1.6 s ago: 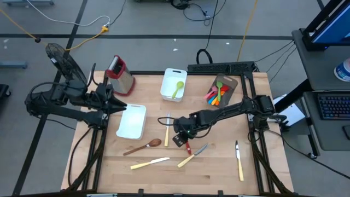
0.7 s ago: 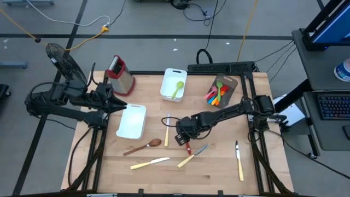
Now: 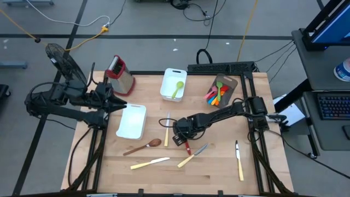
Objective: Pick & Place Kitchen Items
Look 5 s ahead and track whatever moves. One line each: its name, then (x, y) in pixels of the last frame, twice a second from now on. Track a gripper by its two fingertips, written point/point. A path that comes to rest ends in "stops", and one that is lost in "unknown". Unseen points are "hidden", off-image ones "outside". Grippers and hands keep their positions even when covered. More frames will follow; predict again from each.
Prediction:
red plastic spoon: (184, 137) (183, 136) (182, 135) (181, 134) (175, 131) (169, 131) (164, 118) (165, 103) (170, 94) (175, 85) (173, 89)
robot's right gripper: (183, 140)/(187, 138) (189, 140)/(193, 138) (190, 138)/(190, 137) (183, 133)/(183, 133) (175, 132)/(175, 132) (169, 133)/(169, 133) (161, 125)/(162, 125) (168, 92)/(169, 92) (178, 87)/(178, 87) (174, 85)/(174, 86) (173, 82)/(174, 85)

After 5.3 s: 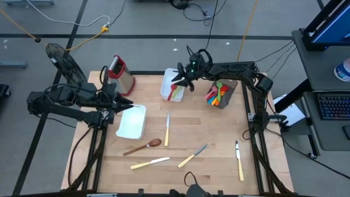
robot's left gripper: (134, 102)/(134, 105) (134, 106)/(133, 109) (135, 120)/(134, 124) (133, 132)/(133, 135) (135, 142)/(135, 146) (141, 149)/(141, 152) (146, 153)/(146, 156) (152, 148)/(153, 151) (152, 148)/(153, 152) (150, 143)/(150, 152) (150, 143)/(151, 152)
robot's right gripper: (172, 81)/(174, 84) (164, 81)/(164, 82) (165, 95)/(165, 95) (178, 106)/(178, 106) (198, 109)/(198, 109) (219, 113)/(219, 113) (224, 113)/(224, 113) stops

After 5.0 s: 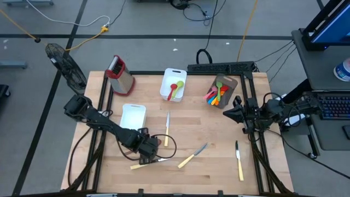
brown wooden spoon: (144, 147) (144, 147) (144, 146) (144, 146) (146, 147) (146, 148) (147, 149) (151, 142) (162, 121) (173, 100) (179, 87)
robot's left gripper: (150, 143)/(151, 152) (148, 142)/(149, 151) (150, 144)/(150, 151) (152, 146)/(152, 148) (152, 147)/(152, 148) (151, 149)/(151, 149) (150, 149)/(150, 149) (153, 143)/(153, 143) (171, 126)/(171, 126) (177, 94)/(177, 94) (180, 83)/(180, 83)

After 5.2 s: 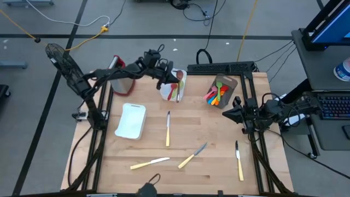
robot's left gripper: (179, 81)/(179, 81) (176, 79)/(176, 79) (174, 82)/(174, 82) (174, 82)/(174, 82) (174, 82)/(177, 78) (180, 73)/(182, 69) (188, 96)/(190, 96) (175, 117)/(178, 119) (173, 132)/(177, 134) (169, 133)/(173, 134) (169, 132)/(173, 134)

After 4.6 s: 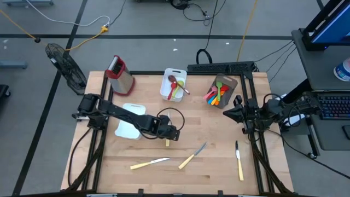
cream-handled table knife: (168, 130) (168, 130) (169, 130) (169, 130) (166, 127) (166, 127) (166, 127) (166, 127) (167, 128) (171, 132) (187, 140)
robot's left gripper: (168, 133)/(172, 134) (169, 132)/(172, 133) (166, 131)/(173, 133) (166, 135)/(173, 137) (165, 131)/(173, 133) (160, 129)/(168, 131) (159, 135)/(166, 137) (161, 135)/(162, 136) (163, 135)/(164, 135) (167, 135)/(169, 136) (181, 149)/(182, 150)

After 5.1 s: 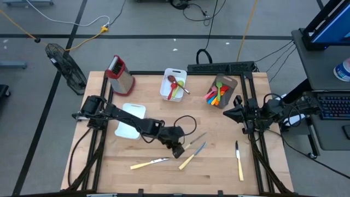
cream-handled table knife: (192, 143) (194, 136) (170, 123) (148, 125) (132, 129) (130, 122) (130, 121) (131, 122) (133, 123) stops
robot's left gripper: (184, 150)/(184, 151) (188, 145)/(189, 146) (168, 133)/(170, 133) (148, 132)/(150, 132) (126, 137)/(128, 137) (124, 130)/(126, 130) (124, 133)/(126, 133) (126, 131)/(128, 131) (123, 130)/(131, 130) (134, 128)/(141, 129) (149, 149)/(153, 151)

